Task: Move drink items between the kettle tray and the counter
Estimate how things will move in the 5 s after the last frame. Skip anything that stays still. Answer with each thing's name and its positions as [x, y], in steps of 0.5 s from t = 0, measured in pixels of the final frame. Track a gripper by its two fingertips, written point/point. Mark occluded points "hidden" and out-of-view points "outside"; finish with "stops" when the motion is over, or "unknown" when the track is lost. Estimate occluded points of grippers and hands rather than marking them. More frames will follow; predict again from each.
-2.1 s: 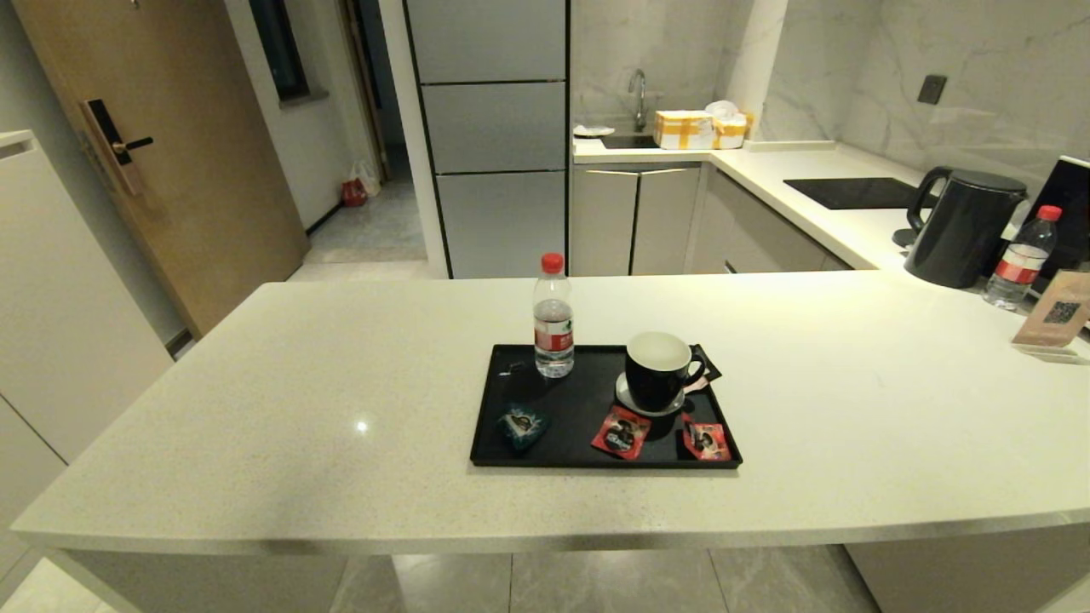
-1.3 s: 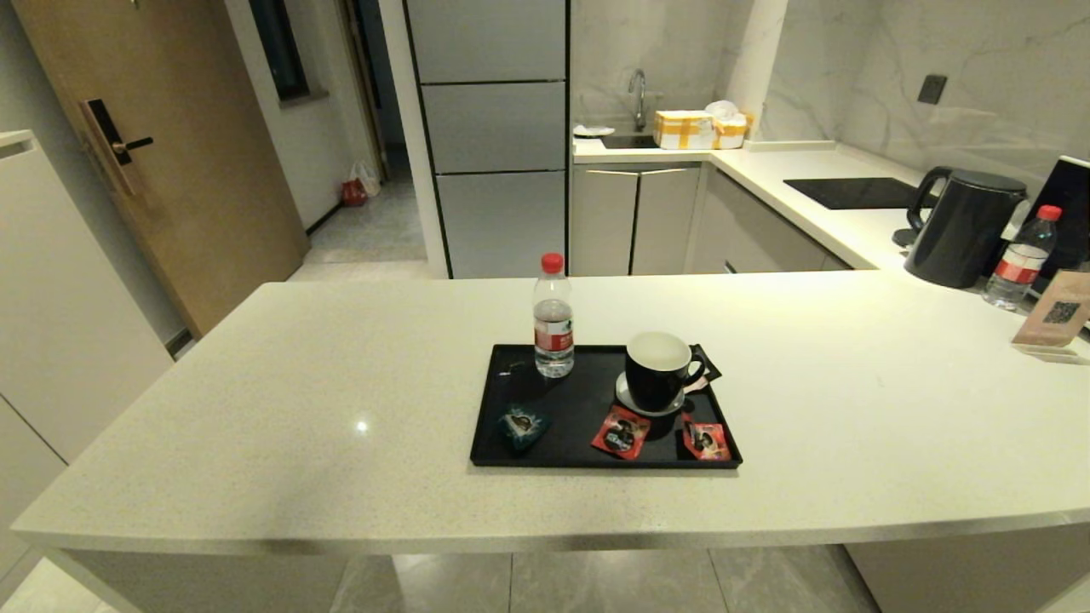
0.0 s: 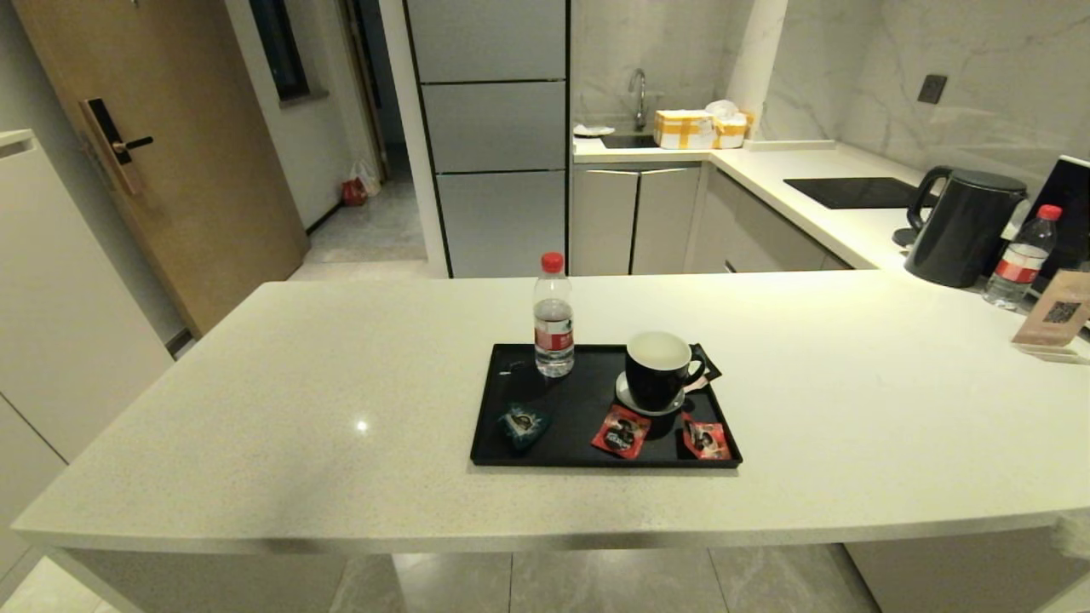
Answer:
red sachet: [705, 439] [705, 439] [705, 439] [705, 439] [705, 439] [706, 440] [713, 437] [747, 409] [831, 404] [840, 423] [838, 429]
robot's right gripper: [1047, 544]/[1049, 545] [807, 467]/[809, 469] [739, 452]/[741, 452] [718, 459]/[727, 459] [688, 431]/[733, 434] [662, 434]/[720, 432] [673, 436]/[710, 435] [705, 405]/[707, 405] [824, 387]/[826, 388] [819, 413]/[821, 413] [805, 397]/[851, 412]

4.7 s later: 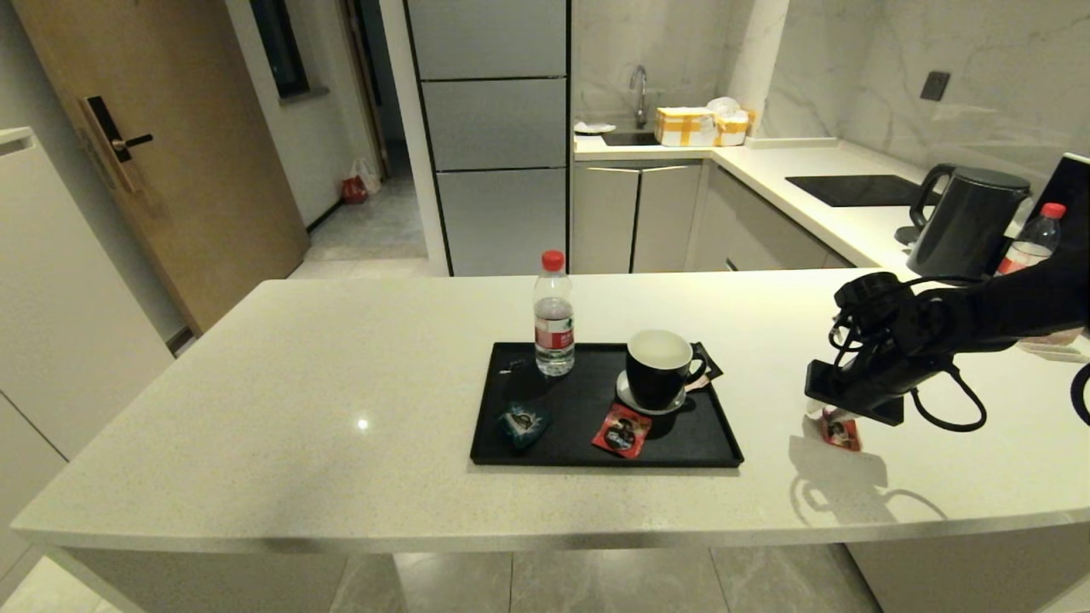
robot's right gripper: [809, 410]/[828, 415] [807, 387]/[864, 405] [732, 444]/[806, 454] [712, 458]/[714, 458] [673, 419]/[675, 419] [670, 420]/[687, 418] [645, 402]/[694, 399] [627, 392]/[687, 388] [617, 386]/[680, 381] stops

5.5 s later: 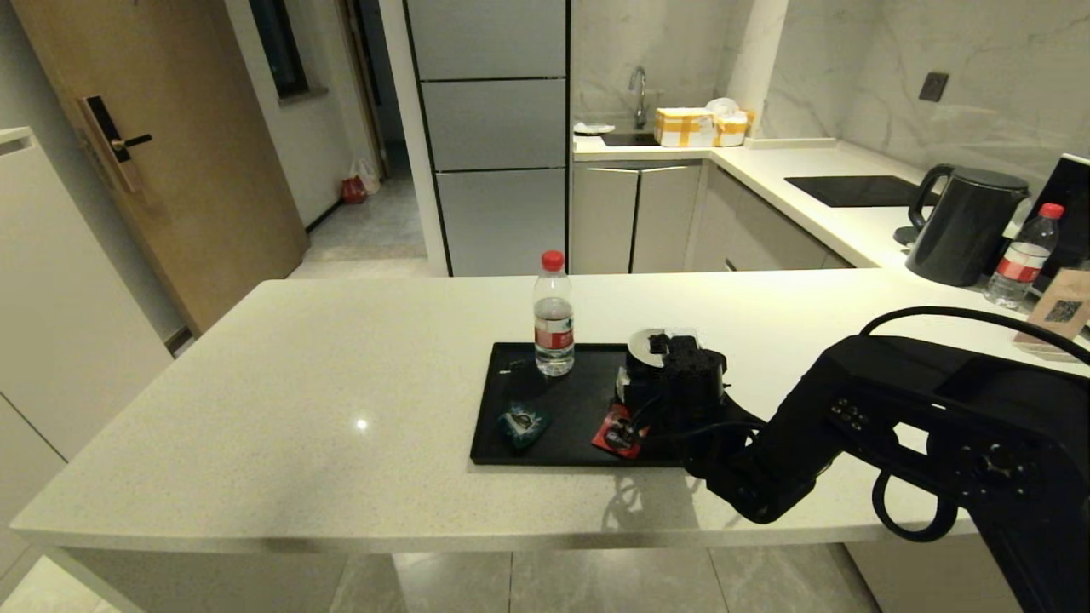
black mug with white interior: [663, 370] [665, 365] [675, 349] [714, 336] [744, 332] [751, 338] stops
robot's right gripper: [622, 378]/[679, 375] [625, 375]/[678, 373] [633, 362]/[688, 359] [684, 340]/[738, 342] [709, 336]/[763, 339] [716, 346]/[768, 349] [718, 347]/[771, 350] [720, 348]/[772, 352] [716, 349]/[775, 353] stops

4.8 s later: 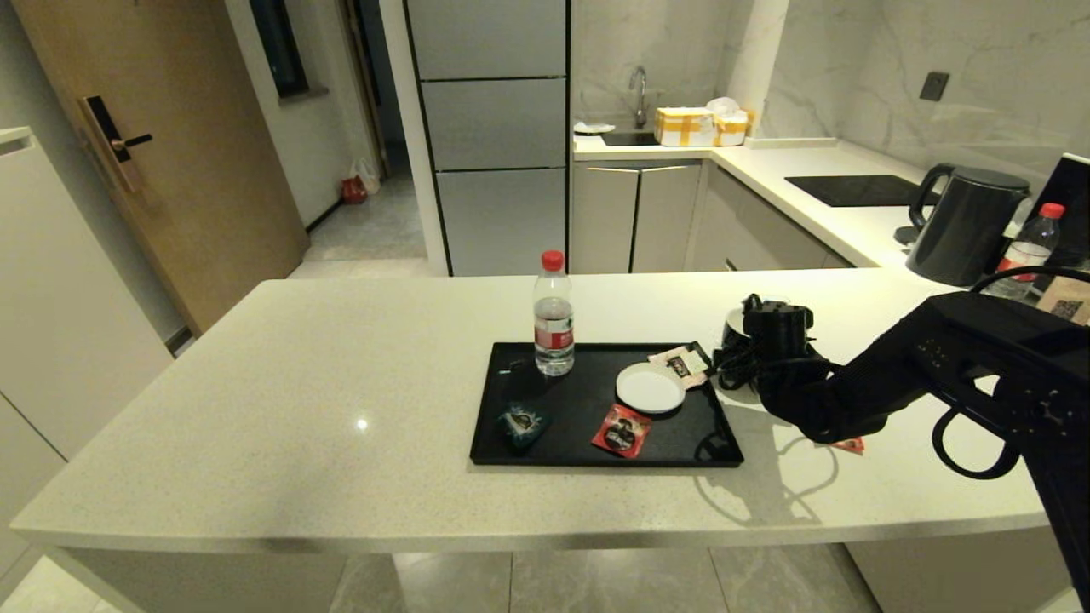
robot's right gripper: [715, 350]/[780, 354] [717, 348]/[784, 352] [713, 346]/[783, 349] [715, 316]/[789, 320] [695, 323]/[732, 321] [699, 335]/[701, 335] [668, 398]/[670, 398] [662, 403]/[664, 403] [701, 359]/[703, 359] [978, 314]/[981, 314] outside

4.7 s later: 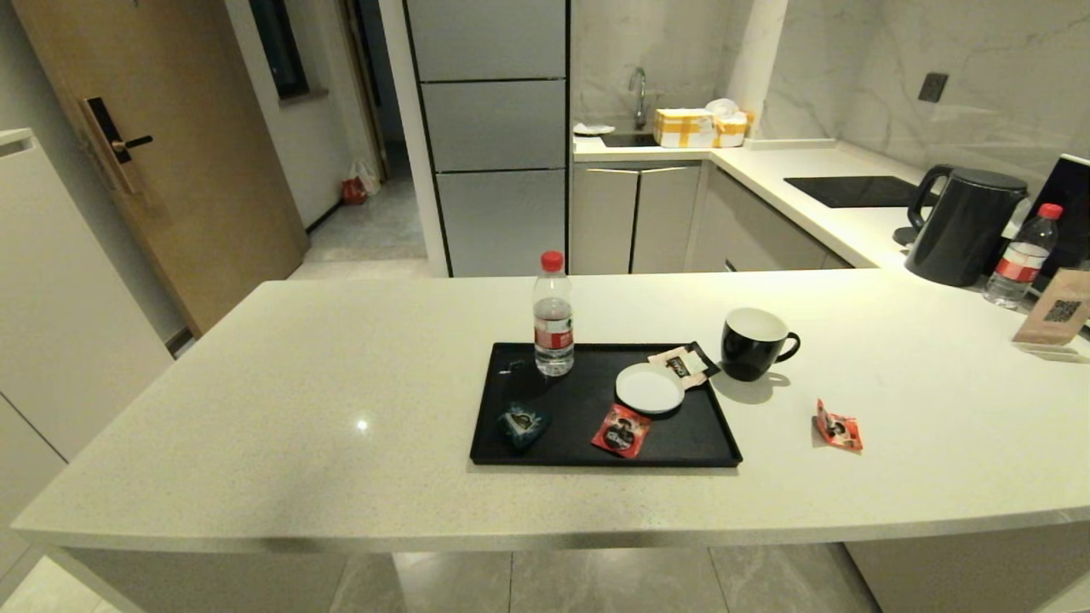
robot's right gripper: outside outside outside outside outside outside outside [869, 438]/[877, 440] [795, 404]/[846, 421] [790, 408]/[858, 429] [794, 408]/[849, 426]

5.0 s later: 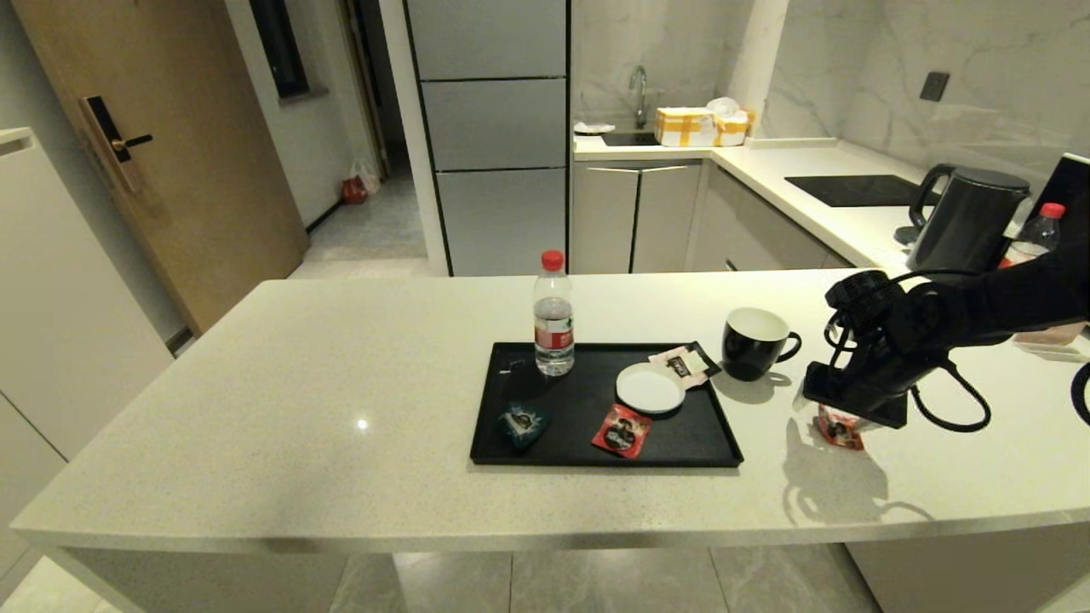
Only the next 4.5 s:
red sachet: [838, 429] [839, 429] [797, 400] [725, 410] [707, 420] [704, 428] [700, 437] stops
robot's right gripper: [794, 408]/[849, 426] [825, 420]/[827, 420] [793, 385]/[795, 386] [702, 395]/[704, 395] [680, 419]/[683, 419] [665, 426]/[708, 424] [679, 390]/[749, 394] [761, 390]/[854, 405] [844, 438]/[910, 451] [806, 421]/[809, 421]

